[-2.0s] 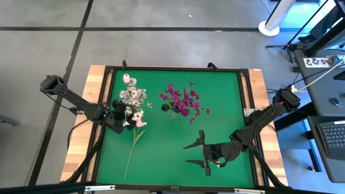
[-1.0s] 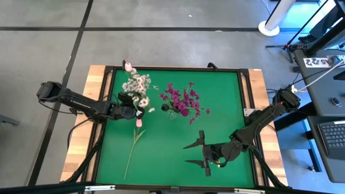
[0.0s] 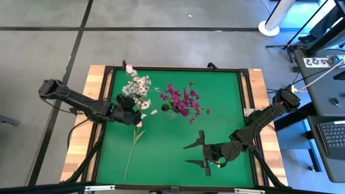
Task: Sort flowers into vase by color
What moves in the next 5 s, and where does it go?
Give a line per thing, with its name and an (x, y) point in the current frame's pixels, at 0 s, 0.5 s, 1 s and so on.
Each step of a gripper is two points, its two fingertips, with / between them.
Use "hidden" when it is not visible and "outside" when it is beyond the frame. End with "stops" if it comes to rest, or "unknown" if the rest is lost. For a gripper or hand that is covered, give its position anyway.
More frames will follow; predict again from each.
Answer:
pink tulip with green stem: (134, 144) (134, 144) (134, 144) (134, 144) (134, 144) (134, 144) (132, 143) (131, 144) (139, 149) (139, 147) (154, 161)
robot's left gripper: (135, 99)/(142, 108) (139, 106)/(145, 116) (134, 123)/(137, 135) (124, 135)/(130, 144) (128, 136)/(136, 143) (132, 137)/(138, 142) (130, 138)/(134, 141) (135, 143)/(135, 144) (146, 147)/(146, 147) (142, 144)/(142, 144) (159, 162)/(159, 163)

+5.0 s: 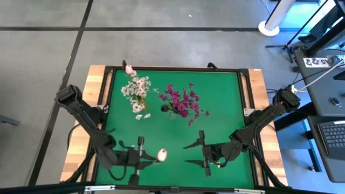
pink tulip with green stem: (154, 161) (118, 128) (111, 79) (117, 77) (117, 77) (115, 77) (119, 79) (127, 81) (133, 82) (135, 84) (135, 86)
robot's left gripper: (159, 162)/(159, 163) (130, 128)/(130, 128) (117, 79)/(117, 79) (123, 73)/(123, 73) (124, 77)/(124, 77) (120, 76)/(120, 76) (121, 79)/(121, 79) (128, 80)/(128, 80) (137, 80)/(137, 80) (138, 83)/(139, 83) (139, 84)/(139, 84)

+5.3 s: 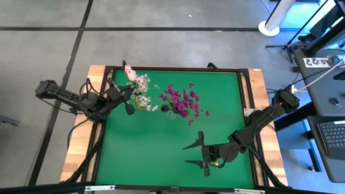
pink tulip with green stem: (135, 88) (137, 92) (138, 94) (139, 94) (137, 96) stops
robot's left gripper: (137, 84)/(137, 84) (139, 88)/(139, 88) (141, 93)/(141, 93) (140, 92)/(140, 92) (136, 90)/(139, 94) (130, 90)/(136, 99) (126, 89)/(131, 99) (133, 82)/(133, 83) (136, 86)/(136, 86) (132, 83)/(132, 84) (119, 98)/(121, 105)
robot's right gripper: (185, 161)/(183, 149) (184, 161)/(183, 149) (184, 161)/(183, 149) (184, 161)/(183, 149) (184, 161)/(183, 149) (184, 161)/(183, 149) (184, 161)/(183, 149) (184, 161)/(183, 149) (184, 161)/(183, 149) (184, 162)/(183, 150) (201, 150)/(202, 137)

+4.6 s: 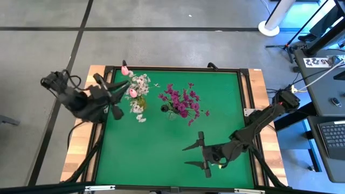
robot's left gripper: (128, 82)/(130, 85) (118, 107)/(119, 113) (128, 131)/(128, 131) (136, 131)/(136, 131) (137, 124)/(137, 124) (137, 121)/(137, 121) (138, 120)/(138, 120) (142, 116)/(142, 116) (138, 111)/(138, 111) (134, 110)/(134, 110) (136, 113)/(136, 113)
robot's right gripper: (184, 162)/(183, 150) (206, 148)/(207, 135) (204, 145)/(204, 138) (205, 136)/(205, 135) (206, 128)/(206, 128) (215, 121)/(215, 121) (221, 116)/(221, 116) (219, 117)/(219, 117) stops

